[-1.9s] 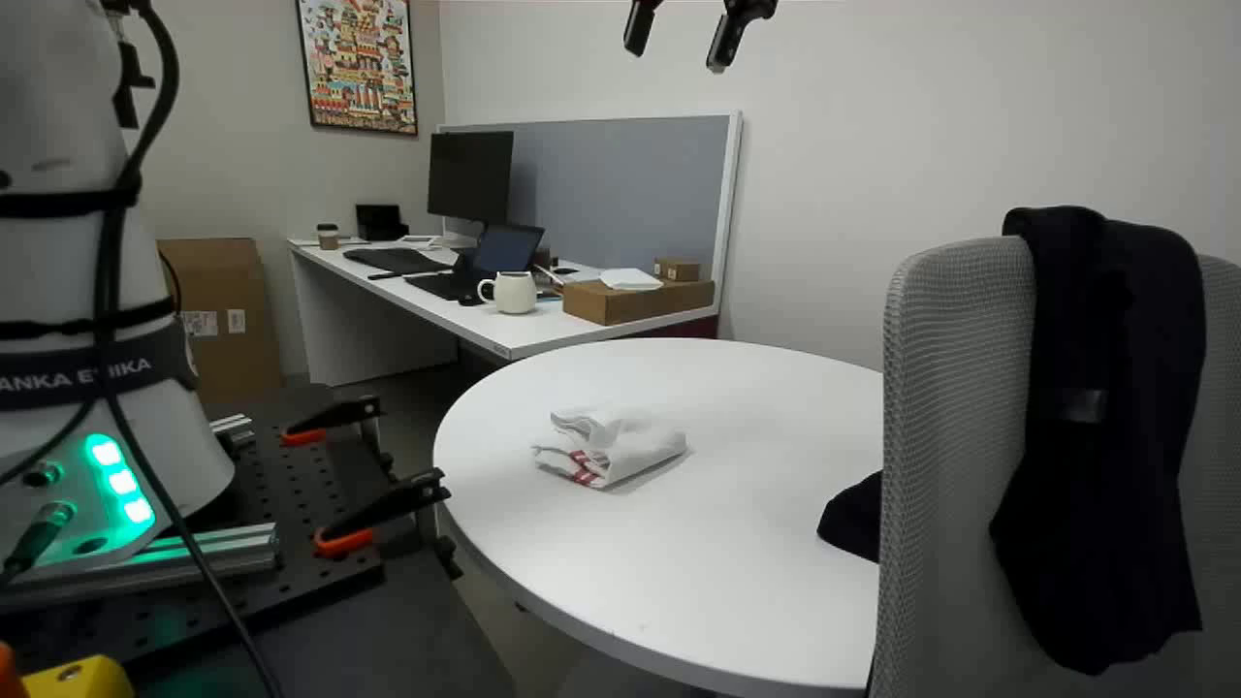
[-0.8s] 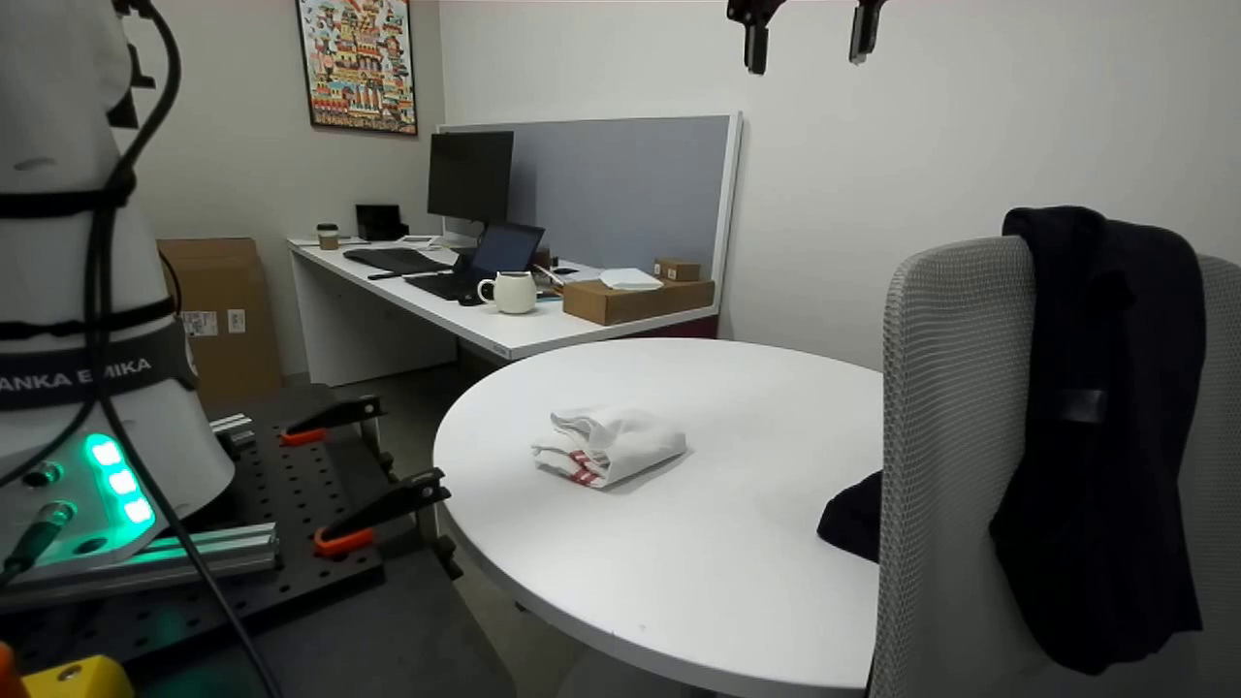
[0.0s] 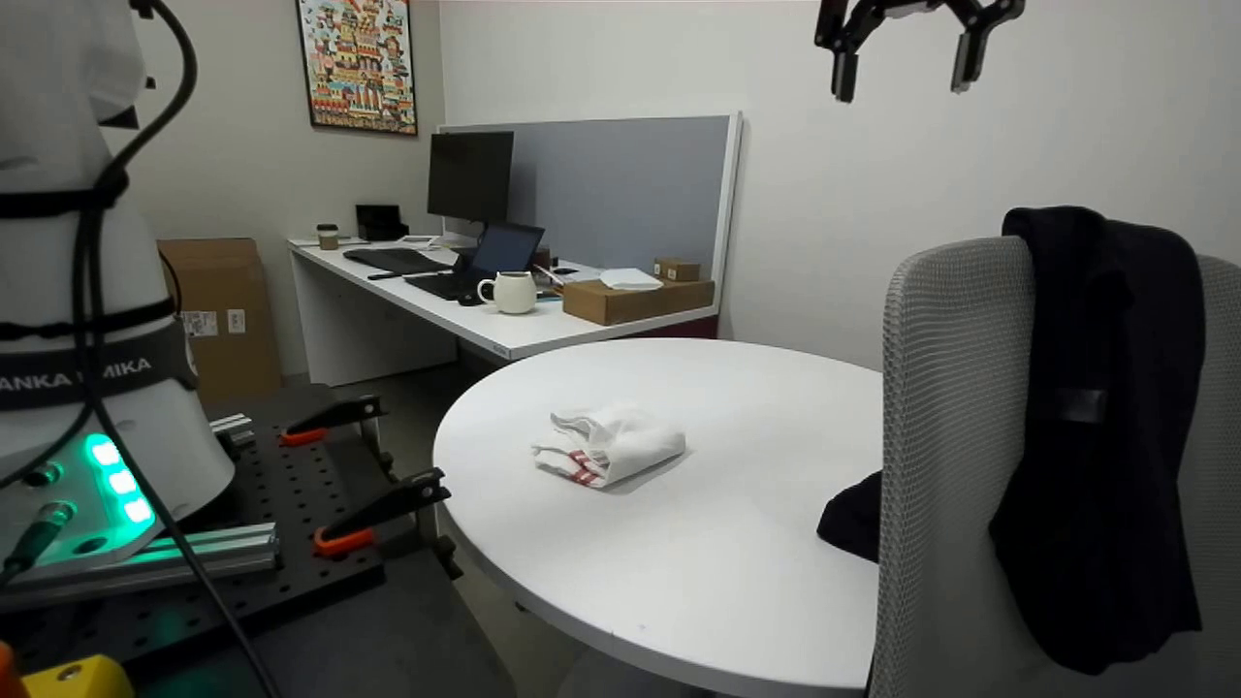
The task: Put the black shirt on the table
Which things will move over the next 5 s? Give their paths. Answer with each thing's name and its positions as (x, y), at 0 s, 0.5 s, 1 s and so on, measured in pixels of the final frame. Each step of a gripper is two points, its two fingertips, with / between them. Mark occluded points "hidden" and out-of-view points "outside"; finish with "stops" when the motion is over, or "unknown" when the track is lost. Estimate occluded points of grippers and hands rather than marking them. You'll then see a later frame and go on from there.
black shirt: (1049, 434) (1049, 434) (1049, 434) (1049, 434) (1048, 432) (1046, 429) (1045, 427) (1016, 345) (908, 179) (796, 107) (763, 152)
gripper: (960, 91)/(851, 104) (1123, 90)/(969, 119) (1169, 197)/(1006, 197) (1126, 203)/(994, 189) (1114, 211)/(989, 199) (1075, 232)/(1000, 226) (1064, 216)/(1054, 216) (1009, 133)/(1001, 133) outside outside outside

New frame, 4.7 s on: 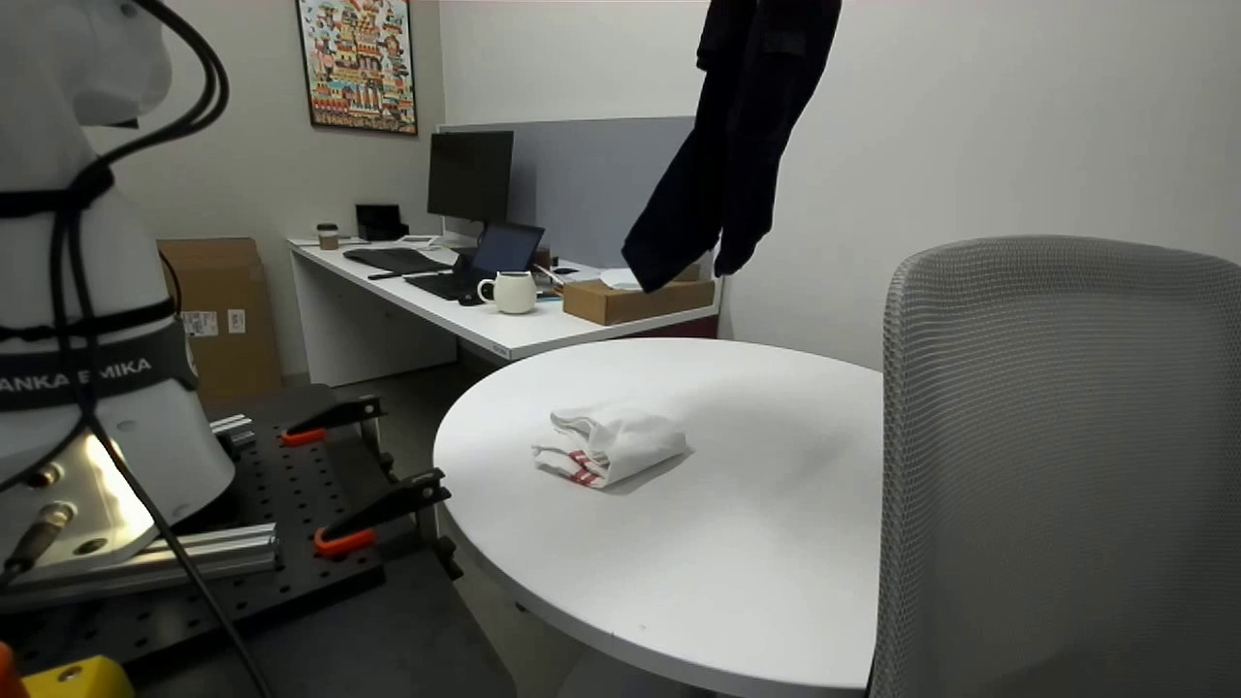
black shirt: (745, 105) (778, 193) (827, 278) (867, 317) (822, 305) (805, 344) (810, 369) (822, 369) (782, 388) (745, 416) (745, 417)
gripper: outside (814, 9)/(809, 7) (869, 114)/(864, 111) (918, 138)/(913, 135) (855, 145)/(850, 142) (828, 187)/(824, 185) (860, 223)/(855, 221) (882, 223)/(878, 221) (799, 198)/(783, 190) (772, 162)/(726, 144) (784, 147)/(726, 109)

